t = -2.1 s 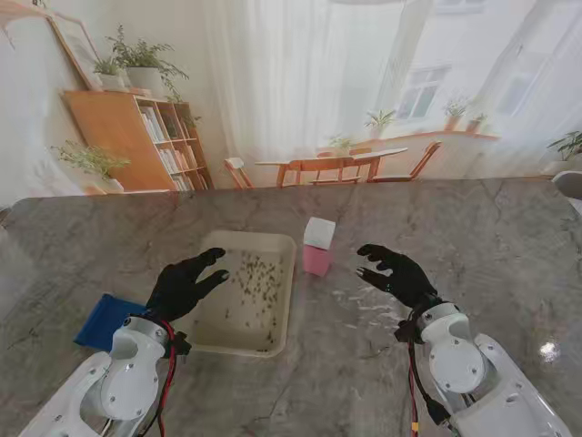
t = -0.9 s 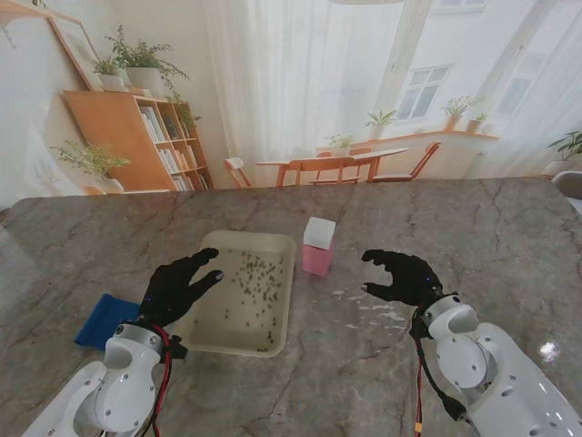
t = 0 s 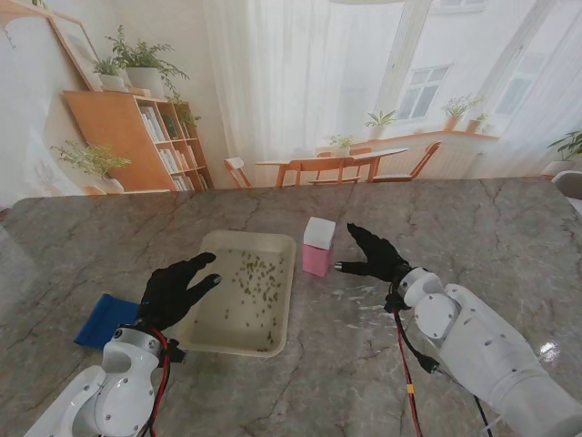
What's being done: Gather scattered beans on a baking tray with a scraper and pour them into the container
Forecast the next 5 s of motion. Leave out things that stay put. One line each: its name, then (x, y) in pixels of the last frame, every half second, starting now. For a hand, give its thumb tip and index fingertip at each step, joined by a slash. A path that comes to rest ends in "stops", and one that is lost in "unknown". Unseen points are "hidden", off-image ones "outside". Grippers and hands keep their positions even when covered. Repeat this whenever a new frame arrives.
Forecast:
pink square bottle: (317, 254) (317, 254) (317, 254) (315, 253) (314, 250) (313, 247) (312, 243) (313, 236) (303, 242) (288, 256) (284, 260)
white square cap: (319, 233) (319, 233) (319, 233) (317, 232) (314, 230) (314, 226) (314, 221) (313, 214) (299, 225) (278, 245) (270, 255)
left hand: (218, 279)/(214, 257) (218, 281)/(214, 259) (217, 281)/(214, 261) (217, 281)/(213, 262) (216, 282)/(212, 263) (215, 282)/(211, 262) (214, 282)/(210, 262) (215, 281)/(210, 260) (228, 283)/(221, 257) (252, 285)/(236, 236) (272, 288)/(259, 223)
right hand: (336, 266)/(348, 225) (325, 267)/(336, 226) (320, 262)/(333, 226) (316, 261)/(330, 227) (313, 259)/(326, 225) (312, 255)/(326, 221) (311, 250)/(326, 217) (311, 246)/(328, 208) (301, 258)/(317, 211) (287, 276)/(295, 225) (282, 282)/(284, 234)

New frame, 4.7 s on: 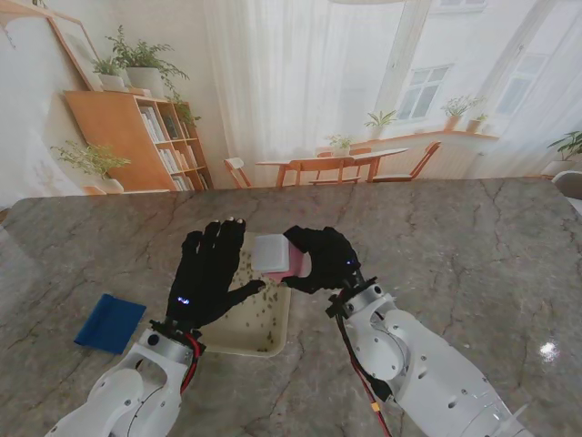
left hand: (264, 286)/(241, 221) (279, 290)/(274, 225) (276, 280)/(276, 231) (290, 274)/(274, 227) (295, 264)/(269, 222) (286, 263)/(266, 214) (264, 292)/(270, 230) (260, 293)/(282, 235) (266, 286)/(280, 234) (274, 279)/(276, 232) (284, 269)/(275, 224)
right hand: (283, 282)/(286, 233) (281, 282)/(282, 235) (280, 284)/(280, 237) (279, 285)/(284, 236) (276, 286)/(282, 237) (274, 285)/(281, 237) (274, 284)/(279, 237) stops

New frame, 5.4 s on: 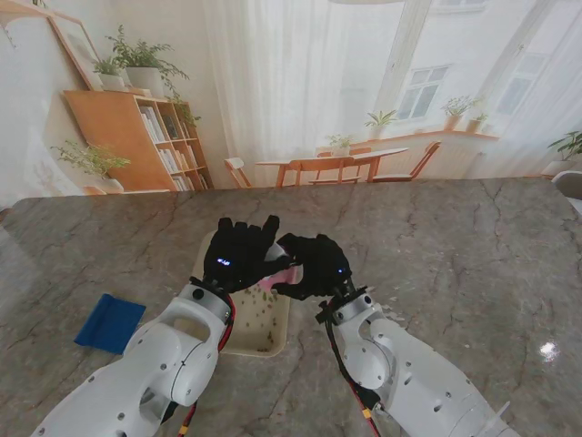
left hand: (291, 261)/(274, 218) (279, 269)/(276, 223) (267, 277)/(279, 229) (258, 284)/(282, 234) (272, 280)/(280, 234) (290, 274)/(276, 229) (294, 268)/(272, 223) (272, 269)/(265, 218) (254, 277)/(264, 223) (259, 280)/(272, 231) (263, 283)/(280, 240)

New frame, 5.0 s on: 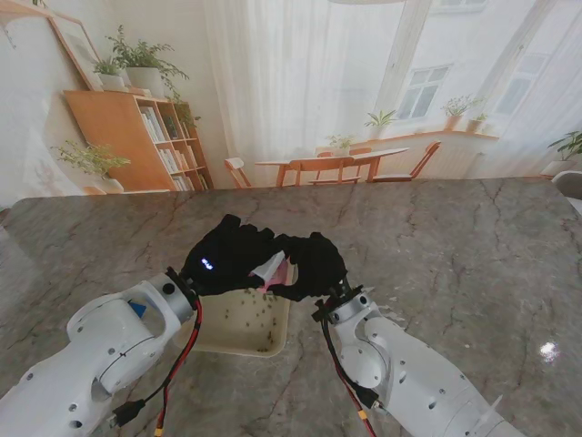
pink square bottle: (271, 271) (272, 273) (273, 274) (273, 273) (273, 272) (272, 271) (280, 265) (288, 261) (294, 259) (298, 261) (299, 264)
white square cap: (263, 259) (265, 258) (268, 257) (271, 253) (270, 249) (267, 243) (212, 232) (169, 231) (147, 248) (143, 259) (145, 264)
left hand: (263, 283)/(280, 240) (275, 280)/(275, 234) (287, 277)/(269, 228) (294, 270)/(267, 223) (295, 265)/(266, 219) (291, 261)/(264, 213) (236, 250)/(206, 202) (192, 248)/(162, 201) (166, 261)/(145, 218) (160, 270)/(143, 231) (162, 272)/(149, 239)
right hand: (268, 290)/(276, 239) (269, 290)/(277, 240) (270, 291)/(278, 240) (271, 291)/(280, 239) (271, 290)/(281, 238) (270, 289)/(281, 237) (279, 284)/(290, 234) (287, 280)/(298, 232) (292, 279)/(304, 231) (296, 282)/(307, 233) (297, 285)/(308, 237)

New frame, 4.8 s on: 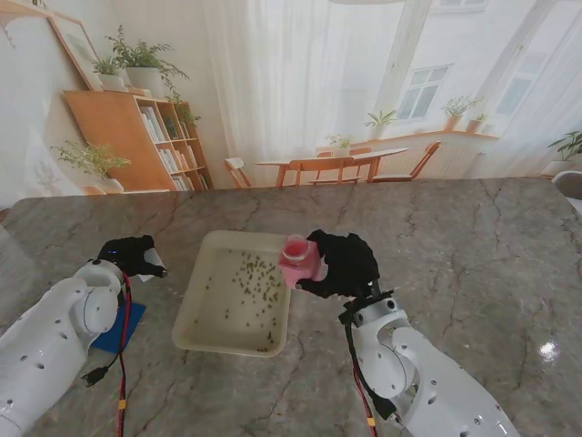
pink square bottle: (299, 263) (299, 265) (299, 265) (311, 262) (324, 258) (317, 255) stops
left hand: (165, 273)/(149, 238) (158, 271)/(149, 242) (162, 275)/(148, 240) (188, 268)/(172, 228) (216, 262)/(196, 215) (219, 270)/(200, 229) (215, 271)/(197, 231) (211, 272)/(192, 232) (206, 272)/(186, 232) (198, 274)/(177, 235) (151, 305)/(121, 266)
right hand: (297, 285)/(308, 237) (296, 286)/(307, 239) (297, 286)/(308, 239) (309, 280)/(323, 235) (320, 273)/(339, 231) (316, 269)/(329, 228) (316, 271)/(327, 231) (325, 269)/(334, 227) (337, 266)/(343, 222) (357, 259)/(365, 210) (355, 246)/(376, 198)

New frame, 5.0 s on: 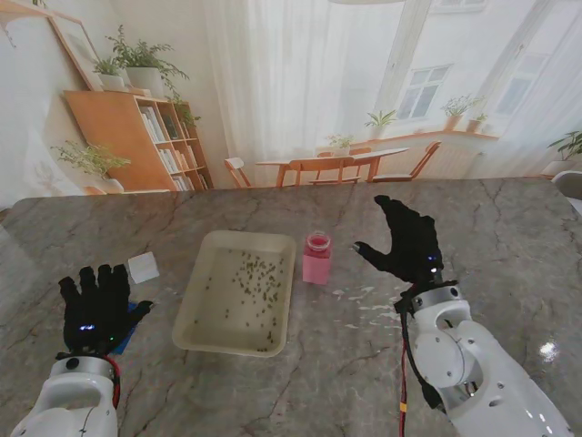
blue scraper: (110, 324) (110, 324) (110, 324) (112, 322) (116, 321) (120, 320) (124, 319) (127, 318) (126, 315) (130, 303) (173, 255)
left hand: (151, 305)/(121, 266) (116, 325)/(78, 290) (122, 317)/(86, 290) (131, 318)/(96, 298) (134, 317)/(100, 294) (138, 316)/(104, 291) (141, 315)/(108, 288) (139, 312)/(113, 278) (133, 308)/(121, 277) (137, 299)/(130, 268) (184, 255)/(183, 227)
right hand: (355, 246)/(376, 198) (331, 249)/(352, 207) (330, 249)/(349, 208) (327, 250)/(345, 210) (330, 249)/(347, 211) (332, 248)/(349, 212) (335, 247)/(352, 212) (337, 247)/(356, 211) stops

